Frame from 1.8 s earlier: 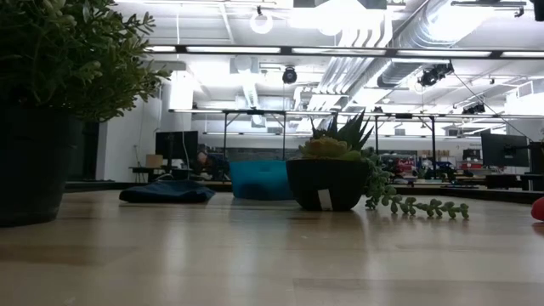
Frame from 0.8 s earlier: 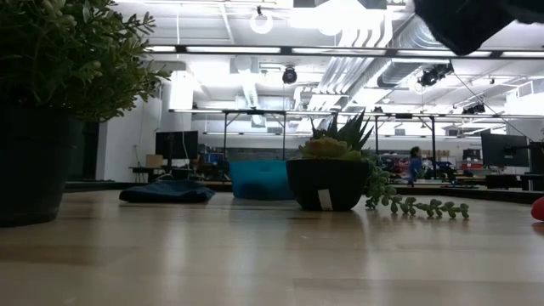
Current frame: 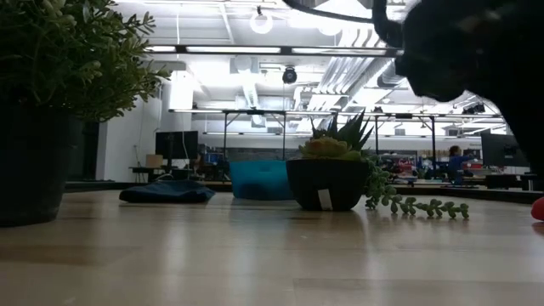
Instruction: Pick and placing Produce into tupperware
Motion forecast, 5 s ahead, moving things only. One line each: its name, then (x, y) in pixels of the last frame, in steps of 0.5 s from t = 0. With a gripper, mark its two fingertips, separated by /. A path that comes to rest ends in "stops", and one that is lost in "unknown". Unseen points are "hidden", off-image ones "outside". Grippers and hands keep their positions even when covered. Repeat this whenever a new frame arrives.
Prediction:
robot's right gripper: outside outside outside outside outside outside outside outside outside (529, 98)/(537, 102) (414, 24)/(421, 32)

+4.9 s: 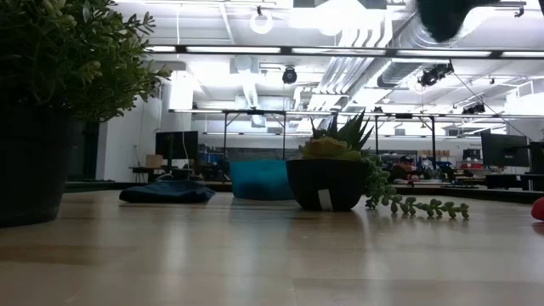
small dark berry: hidden hidden (278, 6) (272, 22) (284, 41) (292, 66) (289, 94) (288, 138) (292, 150) stops
robot's right gripper: (444, 36)/(451, 44) outside/(324, 5) (277, 5)/(283, 12) (272, 24)/(276, 28) (283, 45)/(286, 48) (291, 66)/(294, 68) (288, 95)/(290, 97) (287, 145)/(290, 146) (289, 153)/(291, 154) (292, 156)/(295, 156) (290, 155)/(297, 157)

